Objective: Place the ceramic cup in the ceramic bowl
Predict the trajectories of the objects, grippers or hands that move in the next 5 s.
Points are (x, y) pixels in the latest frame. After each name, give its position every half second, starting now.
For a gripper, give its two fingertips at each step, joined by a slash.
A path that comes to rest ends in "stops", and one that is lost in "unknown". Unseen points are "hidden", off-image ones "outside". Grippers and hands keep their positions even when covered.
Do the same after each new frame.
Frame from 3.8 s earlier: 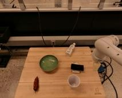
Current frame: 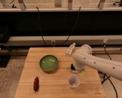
white translucent cup: (74, 81) (74, 81) (74, 81) (74, 81) (74, 81) (74, 81) (74, 80) (74, 79) (74, 77) (73, 76) (73, 75)
robot's right gripper: (80, 80)/(73, 67) (79, 81)/(72, 68) (79, 80)/(72, 67) (78, 81)/(70, 67) (73, 82)/(65, 69) (73, 82)/(65, 69) (74, 83)/(66, 70) (75, 83)/(67, 71) (75, 84)/(67, 72) (73, 82)/(68, 74) (72, 78)/(71, 77)

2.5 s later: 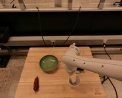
white translucent cup: (74, 81) (74, 80) (74, 79) (74, 77) (73, 76) (73, 75) (73, 74) (73, 72) (72, 71) (70, 70) (68, 68)
robot's right gripper: (73, 82)/(65, 69) (74, 83)/(66, 70) (75, 83)/(67, 71) (75, 84)/(67, 72) (73, 82)/(68, 74) (72, 78)/(71, 77) (71, 74)/(71, 73) (69, 72)/(69, 71) (66, 69)/(66, 68) (61, 67)/(60, 66) (56, 64)/(56, 63)

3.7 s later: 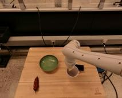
white translucent cup: (73, 72) (71, 71) (69, 69) (68, 68) (66, 67) (64, 65) (62, 64) (61, 63) (59, 61) (57, 60) (56, 59)
robot's right gripper: (68, 70)/(67, 69) (65, 68)/(64, 67) (60, 66)/(59, 65) (56, 63)/(55, 62) (53, 61)/(53, 60) (53, 60)/(52, 59) (53, 60)/(52, 59) (53, 59)/(52, 59) stops

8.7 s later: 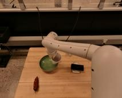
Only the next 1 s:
white translucent cup: (56, 59) (55, 59) (52, 59)
robot's right gripper: (52, 59)/(51, 58) (52, 59)/(50, 58) (48, 59)/(47, 59)

